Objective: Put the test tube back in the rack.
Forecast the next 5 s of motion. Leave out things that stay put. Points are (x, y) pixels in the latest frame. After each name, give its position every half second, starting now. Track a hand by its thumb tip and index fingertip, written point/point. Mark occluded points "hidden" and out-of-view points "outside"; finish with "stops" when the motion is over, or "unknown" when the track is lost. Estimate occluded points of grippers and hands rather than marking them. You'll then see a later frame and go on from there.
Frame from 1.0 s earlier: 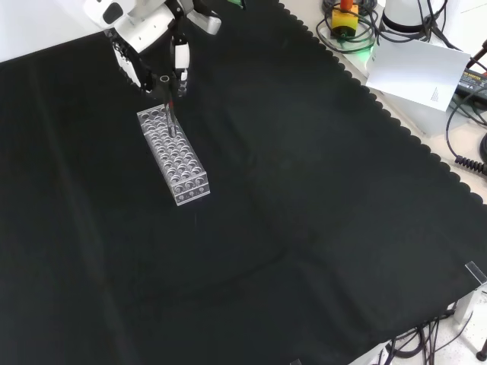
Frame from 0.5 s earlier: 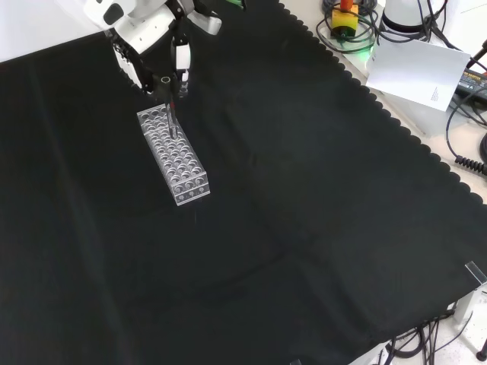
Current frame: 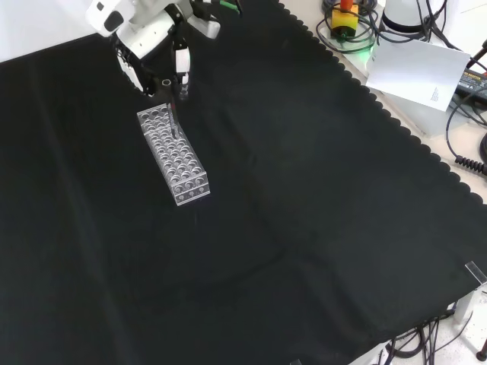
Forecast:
clear glass test tube: (171, 111) (173, 118) (172, 125) (172, 132) (172, 138) (172, 141) (173, 144) (173, 144) (174, 145) (175, 147) (177, 150)
white and black robot hand: (175, 91)/(162, 97) (175, 100)/(161, 105) (174, 107)/(160, 113) (173, 115)/(160, 122) (173, 122)/(159, 129) (173, 124)/(159, 132) (173, 127)/(160, 134) (173, 127)/(160, 135) (175, 128)/(162, 135) (176, 129)/(163, 136) (178, 133)/(165, 141)

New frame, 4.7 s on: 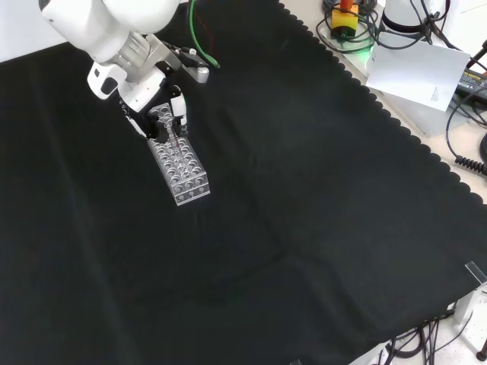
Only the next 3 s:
clear glass test tube: (176, 148) (178, 152) (180, 157) (182, 160) (184, 163) stops
white and black robot hand: (177, 129)/(163, 137) (179, 135)/(166, 143) (181, 141)/(168, 149) (185, 146)/(172, 154) (190, 150)/(169, 160) (196, 151)/(145, 172) (199, 145)/(139, 169)

